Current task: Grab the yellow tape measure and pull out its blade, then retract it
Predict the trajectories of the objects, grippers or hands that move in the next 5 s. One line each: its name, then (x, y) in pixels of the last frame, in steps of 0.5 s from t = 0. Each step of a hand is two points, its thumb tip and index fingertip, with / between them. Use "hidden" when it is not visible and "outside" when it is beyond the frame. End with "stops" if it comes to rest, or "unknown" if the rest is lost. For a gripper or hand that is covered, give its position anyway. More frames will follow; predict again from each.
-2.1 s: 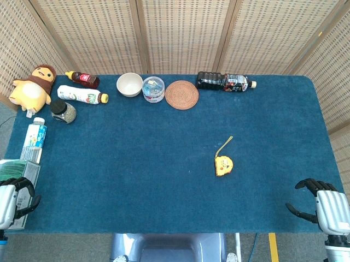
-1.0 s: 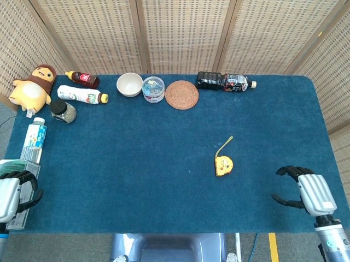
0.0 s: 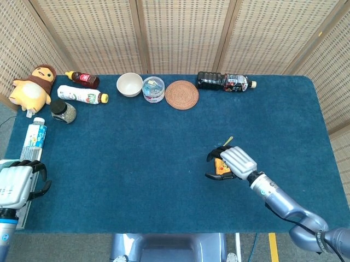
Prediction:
yellow tape measure: (224, 165) (223, 166) (223, 166) (223, 166) (229, 170) stops
left robot hand: (50, 181)/(45, 180) (48, 183)/(42, 182) (45, 185)/(40, 184) (46, 185)/(41, 184) (51, 184)/(45, 183) (52, 182)/(46, 181) (50, 182)/(44, 181) (47, 182)/(41, 181) (44, 183)/(38, 182) stops
right robot hand: (206, 175)/(207, 161) (197, 177)/(200, 164) (196, 178)/(200, 168) (203, 175)/(209, 165) (214, 169)/(220, 161) (225, 176)/(229, 156) (225, 178)/(227, 158) (226, 178)/(227, 157) (227, 179)/(227, 158) stops

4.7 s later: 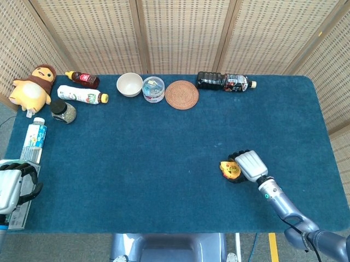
yellow tape measure: (231, 170) (231, 170) (229, 169) (224, 168) (214, 171) (208, 172) (207, 173) (207, 172) (204, 172) (202, 173) (201, 174)
left robot hand: (42, 183)/(36, 183) (42, 183)/(36, 183) (45, 184)/(40, 184) (66, 179)/(61, 178) (106, 170)/(101, 168) (142, 165)/(139, 161) (172, 166)/(159, 162) (173, 167)/(166, 161) (178, 168)/(176, 160) (185, 168)/(183, 160) (190, 167)/(188, 160)
right robot hand: (227, 179)/(229, 159) (228, 179)/(229, 159) (226, 179)/(228, 159) (221, 179)/(223, 158) (212, 182)/(214, 161) (205, 184)/(208, 162) (203, 185)/(206, 163) (203, 183)/(207, 161) (201, 184)/(204, 161) (199, 185)/(202, 162) (198, 186)/(201, 163)

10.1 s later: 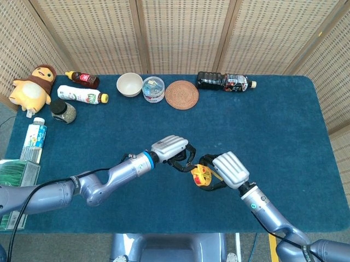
yellow tape measure: (202, 175) (204, 175) (213, 175) (224, 176) (237, 176) (244, 177) (245, 177) (240, 176) (230, 175) (231, 174) (236, 172)
left robot hand: (195, 166)/(188, 164) (193, 166)/(186, 163) (183, 166)/(176, 162) (166, 166)/(160, 163) (143, 161)/(136, 160) (127, 158)/(120, 157) (127, 160)/(119, 158) (149, 165)/(142, 163) (174, 169)/(167, 166) (176, 173)/(179, 162) (157, 160)/(160, 146)
right robot hand: (200, 186)/(200, 163) (202, 186)/(202, 163) (211, 186)/(210, 164) (223, 187)/(220, 164) (236, 188)/(233, 165) (242, 189)/(240, 165) (243, 189)/(241, 165) (238, 188)/(235, 164) (229, 186)/(226, 163) (229, 185)/(226, 162) (234, 183)/(231, 160)

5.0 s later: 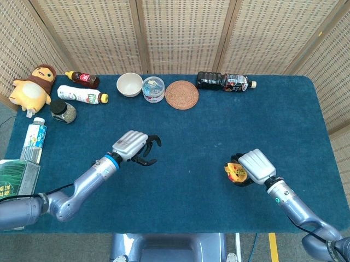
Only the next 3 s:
left robot hand: (157, 160)/(160, 146) (116, 153)/(116, 137) (90, 151)/(89, 135) (75, 153)/(74, 142) (45, 165)/(39, 162) (35, 177)/(29, 176) (33, 185)/(26, 184)
right robot hand: (234, 183)/(231, 160) (238, 181)/(234, 159) (240, 178)/(232, 152) (242, 171)/(239, 150) (267, 168)/(274, 159) (286, 175)/(295, 170) (296, 181)/(305, 176)

